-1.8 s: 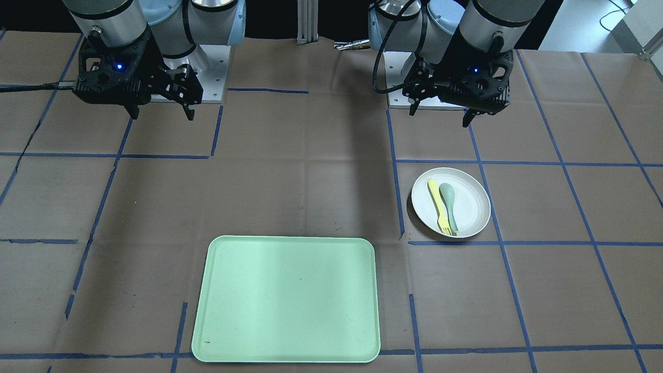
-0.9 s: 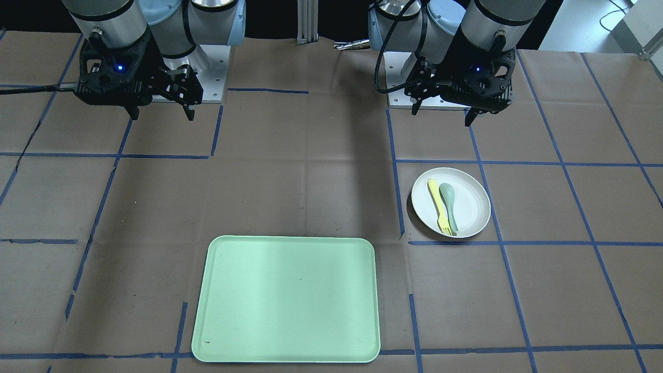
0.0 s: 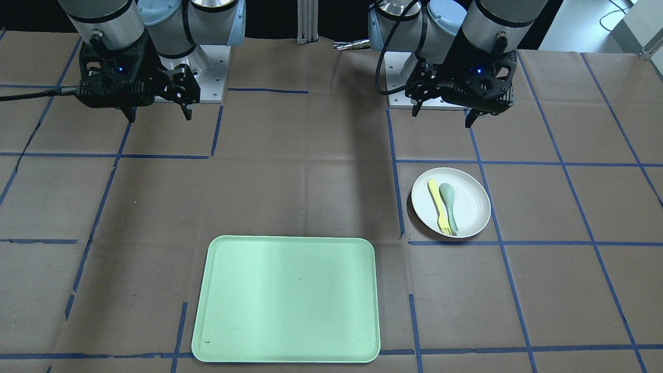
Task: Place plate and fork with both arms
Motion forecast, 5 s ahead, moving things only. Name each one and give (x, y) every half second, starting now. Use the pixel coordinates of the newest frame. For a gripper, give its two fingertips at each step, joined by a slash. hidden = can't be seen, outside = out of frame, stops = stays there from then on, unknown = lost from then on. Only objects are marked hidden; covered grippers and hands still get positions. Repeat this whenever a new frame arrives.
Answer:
robot's left gripper: (463, 125)/(416, 115) (463, 129)/(416, 120) (483, 154)/(440, 147) (502, 169)/(465, 162) (503, 176)/(472, 171) (502, 196)/(474, 189) (507, 217)/(479, 208) (503, 216)/(479, 208) (492, 212)/(477, 207) (484, 208)/(479, 206) (479, 209)/(478, 209)

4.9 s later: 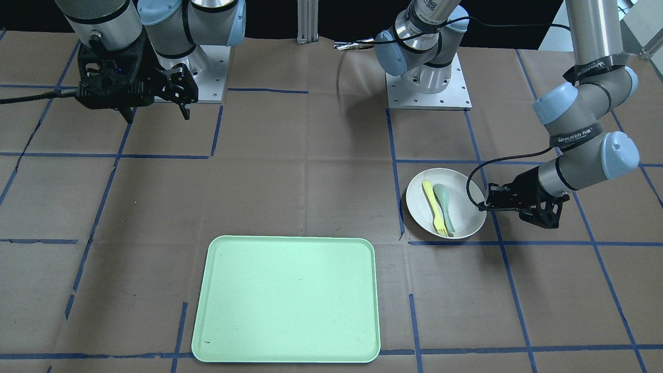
white round plate: (445, 203) (432, 211) (407, 228) (363, 260) (319, 291) (309, 302) (303, 304) stops
yellow plastic fork: (434, 208) (421, 217) (396, 235) (352, 266) (307, 297) (297, 307) (291, 310) stops
grey-green spoon: (443, 207) (430, 216) (406, 232) (363, 263) (320, 294) (310, 305) (304, 307) stops
robot's left gripper: (480, 208)/(480, 207) (473, 214)/(472, 214) (449, 229)/(448, 228) (407, 265)/(406, 265) (364, 295)/(363, 295) (354, 305)/(353, 305) (344, 308)/(343, 307) (353, 300)/(333, 295) (401, 240)/(357, 229) (449, 126)/(398, 116) (463, 84)/(410, 75)

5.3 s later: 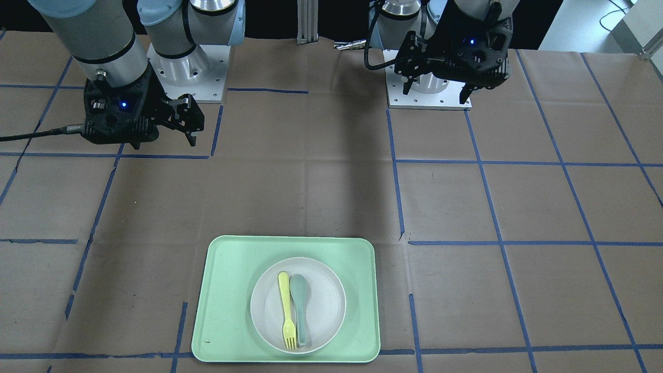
yellow plastic fork: (287, 311) (287, 311) (287, 311) (287, 311) (287, 311) (287, 311) (287, 311) (287, 311) (286, 312) (285, 313) (269, 305)
robot's left gripper: (458, 100)/(407, 92) (454, 116)/(406, 108) (457, 117)/(409, 110) (463, 118)/(416, 112) (462, 118)/(415, 112) (459, 117)/(413, 111) stops
robot's right gripper: (192, 142)/(141, 145) (217, 184)/(164, 186) (271, 232)/(221, 234) (292, 266)/(247, 268) (285, 284)/(263, 285) (283, 294)/(270, 295) (288, 292)/(274, 294) (293, 294)/(278, 295) (293, 297)/(279, 298) stops

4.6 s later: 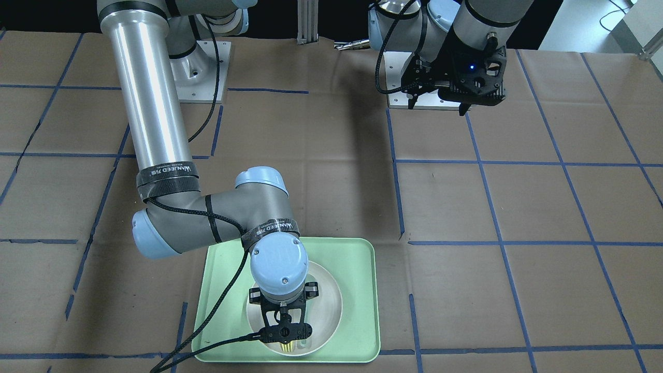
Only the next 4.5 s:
yellow plastic fork: (285, 313) (265, 303) (245, 292) (230, 287) (227, 295) (224, 303) stops
robot's left gripper: (458, 113)/(412, 107) (457, 113)/(412, 107) (457, 112)/(411, 107) (455, 108)/(409, 103) (457, 112)/(411, 107) (457, 117)/(411, 112) (456, 120)/(410, 115) (451, 125)/(406, 119) (455, 115)/(410, 109) (457, 112)/(411, 107)
robot's right gripper: (288, 299)/(280, 299) (290, 298)/(282, 299) (278, 275)/(269, 276) (235, 266)/(225, 265) (229, 282)/(221, 281) (230, 291)/(220, 290) (231, 288)/(191, 285) (205, 226)/(156, 226) (190, 149)/(140, 147) (191, 128)/(142, 126)

